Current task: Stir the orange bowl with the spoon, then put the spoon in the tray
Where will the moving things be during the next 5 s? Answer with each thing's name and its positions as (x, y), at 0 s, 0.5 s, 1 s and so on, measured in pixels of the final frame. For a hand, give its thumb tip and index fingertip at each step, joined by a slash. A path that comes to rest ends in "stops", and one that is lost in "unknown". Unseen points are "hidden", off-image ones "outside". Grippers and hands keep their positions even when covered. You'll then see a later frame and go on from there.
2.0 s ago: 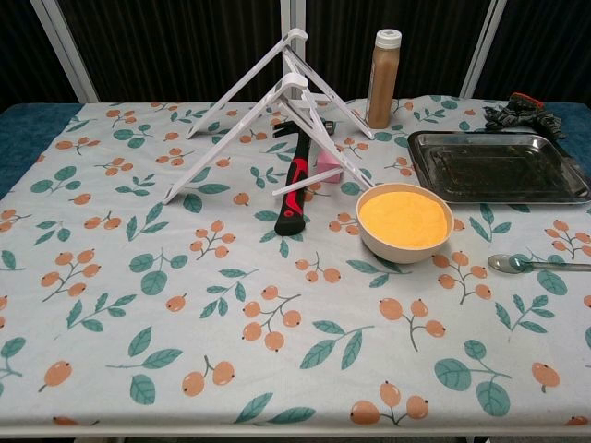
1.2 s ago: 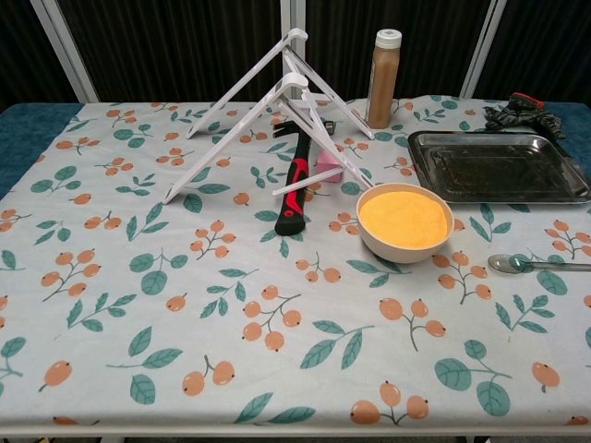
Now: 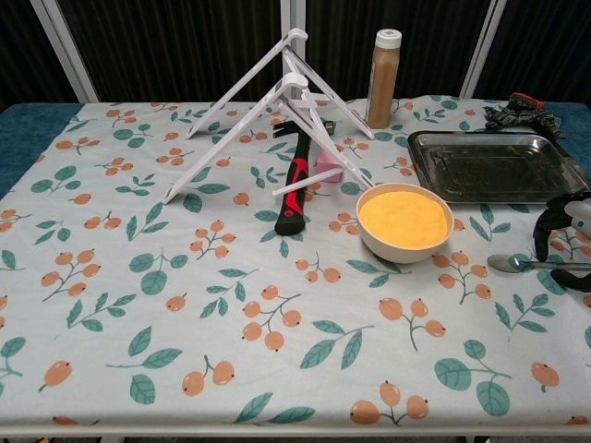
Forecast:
clear plastic spoon: (539, 266) (542, 269) (504, 219) (435, 194) (406, 201) (406, 201) (406, 201) (406, 201) (408, 200) (416, 193) (423, 178)
five-fingered robot hand: (554, 274)/(542, 258) (556, 270)/(547, 260) (534, 222)/(510, 206) (471, 199)/(436, 176) (450, 190)/(406, 157) (464, 178)/(411, 139) (440, 204)/(416, 181) (431, 212)/(417, 193) (428, 203)/(417, 194) (432, 185)/(420, 180) (437, 159)/(421, 156)

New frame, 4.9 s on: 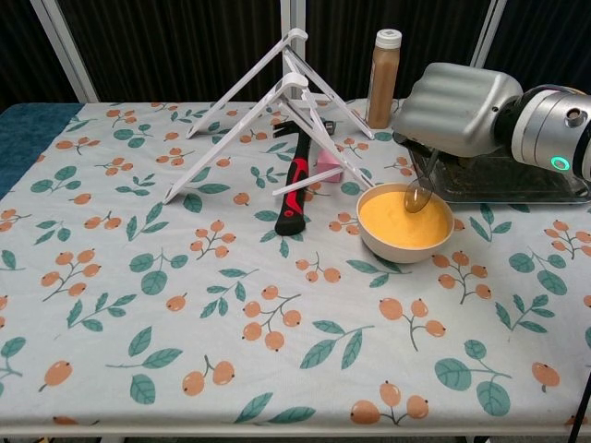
clear plastic spoon: (426, 176) (412, 187) (416, 177) (405, 188) (410, 189) (403, 187) (414, 178) (393, 161) (397, 167) (413, 183) (420, 167)
five-fingered robot hand: (440, 156)/(425, 153) (422, 170)/(406, 167) (426, 158)/(410, 155) (415, 171)/(399, 168) (419, 168)/(404, 164) (413, 164)/(397, 161) (423, 159)/(406, 155) (403, 142)/(386, 138) (406, 150)/(390, 146) (422, 166)/(405, 162) (431, 150)/(415, 145)

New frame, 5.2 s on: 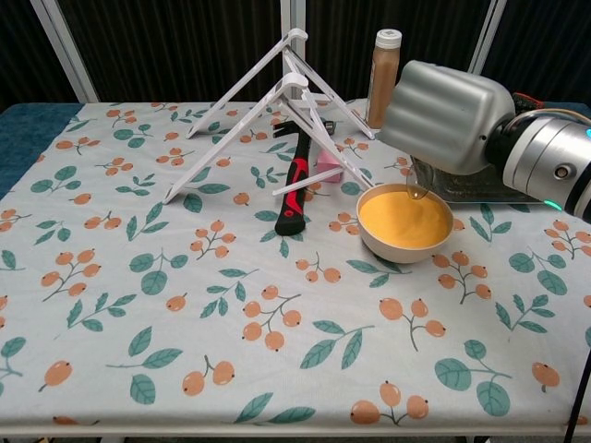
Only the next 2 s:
clear plastic spoon: (423, 161) (460, 134) (499, 144) (494, 173) (490, 180)
five-fingered robot hand: (434, 143)/(418, 138) (479, 126)/(465, 119) (515, 140)/(503, 133) (517, 169)/(491, 136) outside

